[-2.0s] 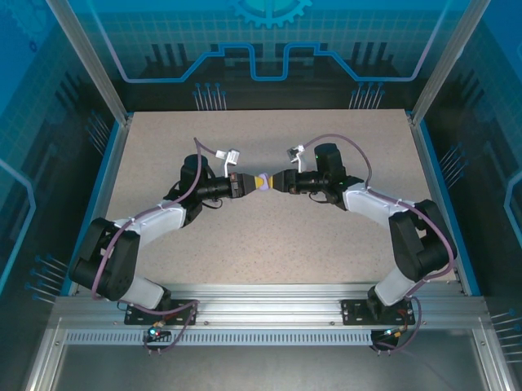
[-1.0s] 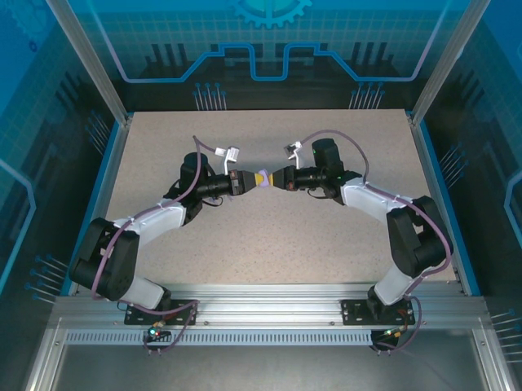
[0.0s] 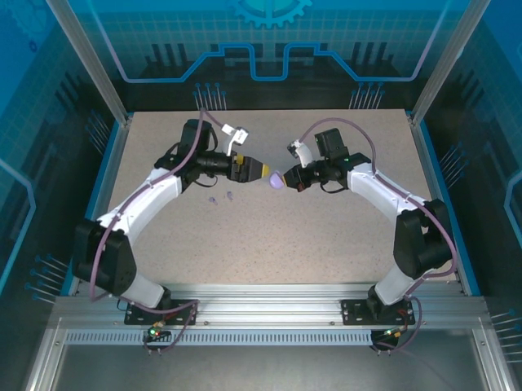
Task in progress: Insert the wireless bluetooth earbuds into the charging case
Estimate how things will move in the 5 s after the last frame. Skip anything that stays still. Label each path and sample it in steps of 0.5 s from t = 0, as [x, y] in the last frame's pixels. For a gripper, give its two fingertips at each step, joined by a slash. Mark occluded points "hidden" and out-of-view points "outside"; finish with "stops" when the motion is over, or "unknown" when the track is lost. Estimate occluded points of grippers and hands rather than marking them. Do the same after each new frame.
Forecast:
purple round charging case: [277, 181] [278, 187] [277, 186] [276, 186] [267, 179] [253, 167] [222, 146] [184, 132] [161, 130] stops
robot's left gripper: [255, 165]/[267, 171] [263, 183]/[271, 184] [270, 188]/[275, 189] [273, 190]/[276, 190] [274, 190]/[275, 190] [252, 173]/[254, 174] [225, 150]/[228, 151] [183, 136]/[188, 135] [167, 133]/[171, 131] stops
robot's right gripper: [283, 180]/[283, 180] [284, 184]/[284, 184] [280, 184]/[280, 184] [279, 182]/[279, 182] [279, 182]/[281, 180] [286, 170]/[299, 163] [254, 191]/[274, 185] [212, 198]/[229, 189] [211, 198]/[222, 191] [209, 198]/[218, 192] [209, 201]/[216, 195]

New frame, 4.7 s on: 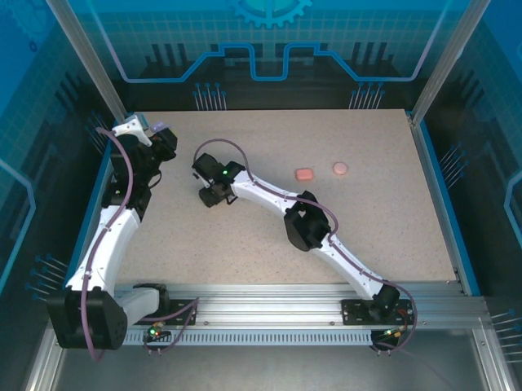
purple round charging case: [159, 129] [159, 129] [160, 130] [162, 132] [172, 136] [193, 142] [219, 147] [245, 146] [255, 139] stops
robot's left gripper: [165, 133]/[169, 131] [165, 134]/[170, 131] [166, 133]/[170, 131] [167, 135]/[171, 132] [172, 140]/[176, 138] [181, 142]/[185, 141] [226, 152]/[231, 154] [248, 149]/[252, 153] [257, 140]/[262, 145] [261, 142]/[265, 146] [262, 142]/[266, 147]
robot's right gripper: [208, 200]/[217, 194] [208, 201]/[216, 195] [209, 202]/[216, 197] [211, 201]/[213, 199] [218, 200]/[219, 199] [228, 169]/[229, 169] [262, 137]/[263, 137] [278, 121]/[280, 121] [265, 133]/[267, 132] stops

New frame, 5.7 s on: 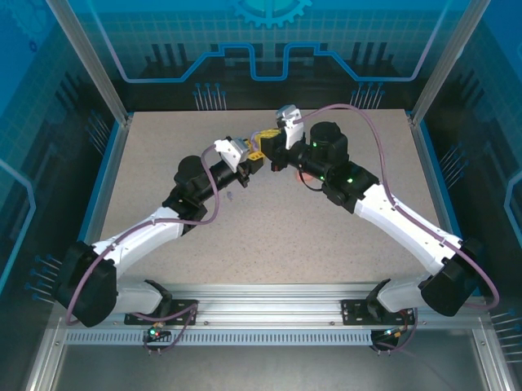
purple round charging case: [256, 141] [257, 140] [257, 140] [251, 138] [230, 136] [204, 133] [193, 132] stops
purple earbud: [255, 138] hidden hidden hidden [229, 137] [203, 134] [193, 134] stops
robot's left gripper: [261, 144]/[265, 149] [261, 145]/[265, 150] [261, 144]/[265, 148] [258, 141]/[262, 145] [231, 137]/[236, 140] [204, 138]/[210, 140] [196, 136]/[201, 137] stops
robot's right gripper: [260, 136]/[261, 136] [259, 140]/[260, 140] [251, 149]/[266, 135] [282, 125]/[302, 112] [272, 151]/[293, 151] [237, 177]/[255, 177] [229, 192]/[242, 191] [225, 194]/[236, 193] [227, 194]/[236, 193] [229, 194]/[235, 193] [232, 195]/[235, 195]

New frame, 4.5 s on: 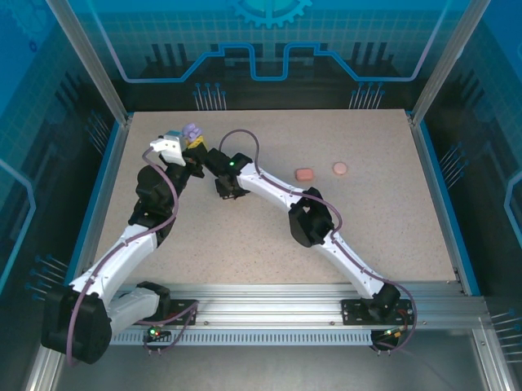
purple round charging case: [192, 132] [192, 133] [200, 136] [226, 143] [248, 144] [262, 137] [274, 132] stops
purple earbud: [191, 134] [192, 135] [200, 137] [226, 144] [248, 146] [261, 140] [272, 135] stops
purple earbud: [230, 195] [230, 195] hidden hidden hidden hidden hidden hidden [280, 128] [280, 131] [280, 133]
robot's left gripper: [195, 136]/[200, 137] [196, 136]/[201, 137] [201, 138]/[206, 139] [228, 146]/[232, 149] [254, 146]/[258, 150] [270, 136]/[274, 141] [277, 135]/[281, 140] stops
robot's right gripper: [229, 194]/[235, 193] [232, 195]/[235, 195] [254, 178]/[256, 178] [275, 137]/[277, 137] [291, 111]/[293, 111] [292, 115]/[294, 114] [290, 113]/[292, 113] [284, 118]/[286, 118] [283, 123]/[285, 122] [283, 126]/[285, 126] [283, 120]/[298, 117]

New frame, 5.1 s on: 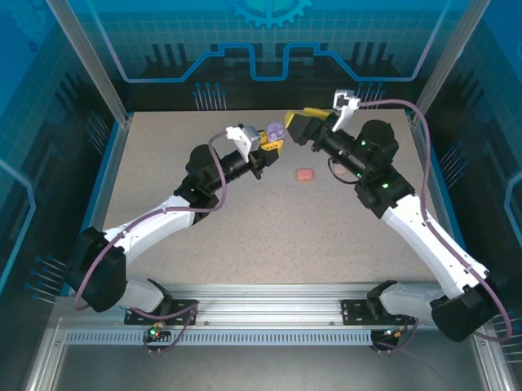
purple round charging case: [275, 132] [275, 154] [277, 161] [279, 164] [273, 170] [265, 177] [262, 180] stops
purple earbud: [273, 135] [273, 156] hidden hidden hidden hidden hidden hidden hidden hidden hidden
purple earbud: [281, 133] [281, 154] hidden hidden hidden hidden hidden hidden hidden hidden hidden
robot's left gripper: [278, 136]/[282, 141] [276, 159]/[280, 163] [277, 166]/[280, 170] [279, 167]/[282, 171] [271, 166]/[275, 167] [270, 184]/[273, 183] [264, 185]/[270, 182] [249, 184]/[261, 177] [213, 145]/[236, 138] [177, 167]/[207, 170] [170, 194]/[199, 195]
robot's right gripper: [290, 113]/[305, 111] [282, 116]/[301, 118] [277, 144]/[293, 146] [287, 154]/[303, 155] [319, 172]/[339, 180] [333, 183]/[352, 193] [333, 181]/[353, 191] [340, 178]/[362, 190] [359, 164]/[387, 177] [363, 183]/[393, 190] [350, 186]/[379, 187]

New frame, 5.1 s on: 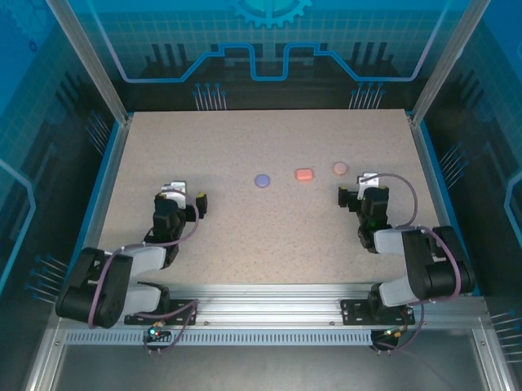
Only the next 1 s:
robot's left gripper: [171, 192]/[199, 193] [171, 180]/[197, 180] [171, 181]/[198, 181]
robot's right gripper: [346, 187]/[375, 187] [338, 182]/[364, 178] [337, 182]/[364, 179]

